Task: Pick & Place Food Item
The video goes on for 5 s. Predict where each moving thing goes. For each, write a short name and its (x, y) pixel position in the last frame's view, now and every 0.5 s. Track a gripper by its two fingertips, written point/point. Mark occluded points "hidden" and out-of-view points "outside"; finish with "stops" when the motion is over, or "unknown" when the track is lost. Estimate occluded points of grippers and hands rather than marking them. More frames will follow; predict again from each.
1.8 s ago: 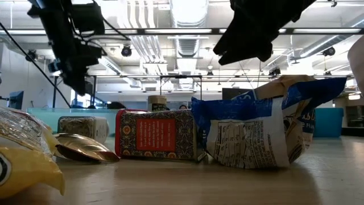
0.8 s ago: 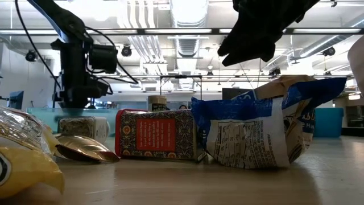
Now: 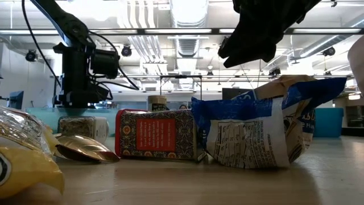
wooden-handled spoon: hidden hidden hidden hidden hidden hidden hidden hidden (201, 80) (198, 76) (195, 72)
robot's left gripper: (72, 133)/(74, 133) (83, 121)/(88, 121) (93, 103)/(98, 101) (119, 84)/(123, 79) (133, 75)/(137, 69) (133, 74)/(137, 69) (133, 76)/(137, 71) (133, 79)/(138, 73) (134, 66)/(135, 52) (148, 72)/(149, 56) (165, 72)/(166, 54)
robot's right gripper: (221, 58)/(225, 67) (222, 59)/(226, 68) (227, 70)/(234, 76) (239, 103)/(246, 105) (246, 125)/(249, 125) (249, 133)/(251, 132) (248, 138)/(248, 138) (247, 129)/(247, 129) (214, 90)/(214, 90) (203, 78)/(203, 77) (200, 76)/(200, 76)

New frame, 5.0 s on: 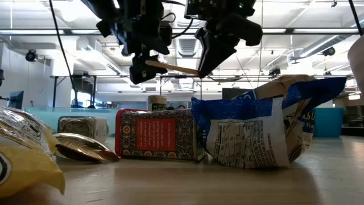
wooden-handled spoon: (195, 72) (194, 71) (194, 69) (175, 71) (155, 73) (125, 78) (99, 84) (92, 98) (86, 112) hidden hidden
robot's left gripper: (165, 72)/(166, 54) (165, 67)/(165, 62) (163, 68)/(163, 66) (156, 64)/(156, 63) (130, 66)/(131, 65) (109, 65)/(109, 65) (79, 78)/(79, 78) (77, 95)/(78, 95) (71, 112)/(71, 112) (63, 124)/(64, 124) (63, 126)/(64, 126)
robot's right gripper: (200, 76)/(200, 76) (199, 76)/(199, 75) (198, 75)/(196, 74) (197, 74)/(196, 73) (176, 43)/(181, 43) (192, 63)/(198, 63) (201, 76)/(207, 75) (206, 82)/(211, 80) (208, 85)/(213, 82) stops

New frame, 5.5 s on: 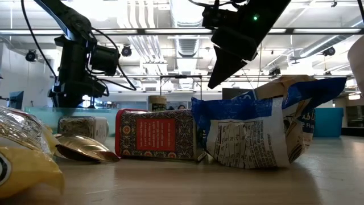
robot's left gripper: (63, 126)/(65, 126) (64, 124)/(66, 124) (83, 105)/(86, 104) (114, 85)/(116, 81) (121, 85)/(127, 74) stops
robot's right gripper: (210, 87)/(214, 85) (211, 88)/(215, 86) (213, 91)/(217, 90) (227, 101)/(219, 99) (261, 113)/(247, 111) (279, 134)/(260, 127) (271, 142)/(253, 132) (261, 137)/(255, 133) (255, 117)/(257, 118) (233, 115)/(254, 133) (237, 118)/(261, 137)

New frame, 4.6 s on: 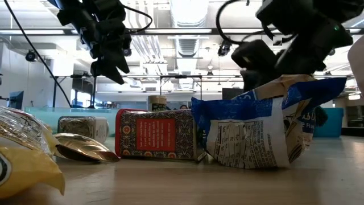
orange snack packet: hidden hidden hidden hidden hidden hidden (188, 76) (185, 69) (182, 62) (180, 64) (177, 66)
robot's left gripper: (123, 84)/(127, 73) (123, 84)/(127, 73) (123, 84)/(127, 73) (123, 84)/(127, 73) (123, 84)/(127, 73) (130, 76)/(134, 62) (142, 60)/(144, 43) (159, 65)/(163, 48) (167, 65)/(169, 53) (168, 56)/(168, 56) (166, 63)/(166, 63)
robot's right gripper: (238, 121)/(260, 139) (238, 121)/(262, 140) (228, 122)/(252, 143) (223, 130)/(245, 149) (234, 141)/(236, 142) (221, 121)/(222, 122) (199, 87)/(199, 87) (189, 68)/(189, 68) (184, 59)/(184, 59) (184, 59)/(184, 59) (178, 52)/(186, 57)

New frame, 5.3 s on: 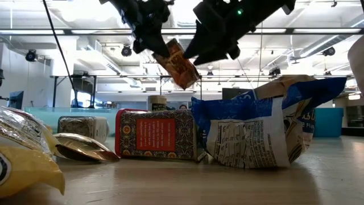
orange snack packet: (177, 64) (171, 71) (170, 90) (164, 102) (161, 108) (159, 112) stops
robot's left gripper: (168, 56)/(168, 56) (166, 60)/(166, 60) (167, 82)/(167, 82) (160, 93)/(160, 93) (157, 103)/(157, 103) (157, 104)/(157, 104) (157, 104)/(158, 105) (156, 101)/(158, 103) (154, 94)/(157, 97) (150, 72)/(154, 74) (138, 71)/(143, 68)
robot's right gripper: (183, 60)/(194, 65) (200, 68)/(211, 73) (209, 57)/(219, 63) (214, 62)/(224, 68) (214, 62)/(225, 68) (217, 66)/(227, 71) (217, 66)/(227, 71) (218, 68)/(228, 73) (218, 69)/(228, 74) (220, 72)/(230, 77) (224, 73)/(230, 78)

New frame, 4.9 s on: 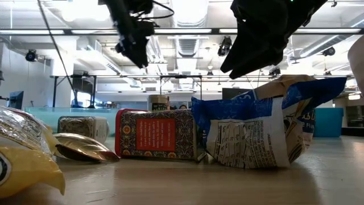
robot's left gripper: (141, 68)/(146, 67) (145, 63)/(149, 56) (145, 68)/(149, 60) (140, 72)/(143, 64) (137, 68)/(140, 59) (131, 51)/(132, 41) (131, 51)/(131, 40) (127, 55)/(128, 45) (123, 59)/(124, 49) (122, 59)/(124, 50) (119, 63)/(120, 54)
robot's right gripper: (222, 73)/(230, 78) (243, 43)/(230, 61) (281, 12)/(227, 32) (223, 78)/(190, 73) (235, 85)/(203, 74) (240, 149)/(209, 118) (231, 140)/(205, 110) (232, 131)/(205, 105) (242, 106)/(214, 90) (215, 43)/(213, 52) (210, 90)/(212, 83)

